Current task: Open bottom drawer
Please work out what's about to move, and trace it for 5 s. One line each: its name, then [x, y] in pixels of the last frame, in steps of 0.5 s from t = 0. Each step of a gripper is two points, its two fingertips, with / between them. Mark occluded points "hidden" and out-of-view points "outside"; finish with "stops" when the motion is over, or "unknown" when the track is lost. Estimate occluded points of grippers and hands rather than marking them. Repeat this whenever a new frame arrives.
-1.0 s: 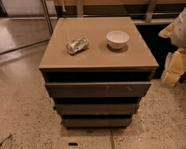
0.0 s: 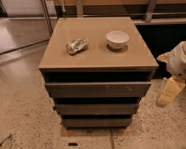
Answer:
robot gripper with yellow fingers: [157, 58]/[160, 105] [149, 77]/[151, 118] [145, 84]/[149, 124] [138, 94]/[142, 130] [131, 103]/[135, 137] [126, 110]/[130, 143] [125, 114]/[128, 146] [120, 119]/[126, 148] [114, 120]/[121, 148] [115, 121]/[122, 148] [115, 123]/[123, 148]

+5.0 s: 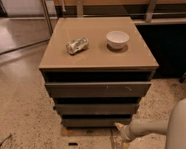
robot gripper with yellow fingers: [115, 123]/[123, 148] [115, 122]/[122, 148] [115, 120]/[121, 148] [115, 118]/[119, 144] [115, 115]/[117, 140] [115, 115]/[117, 139] [115, 115]/[116, 137] [116, 116]/[117, 139] [115, 116]/[118, 139] [115, 117]/[118, 141] [115, 120]/[119, 144]

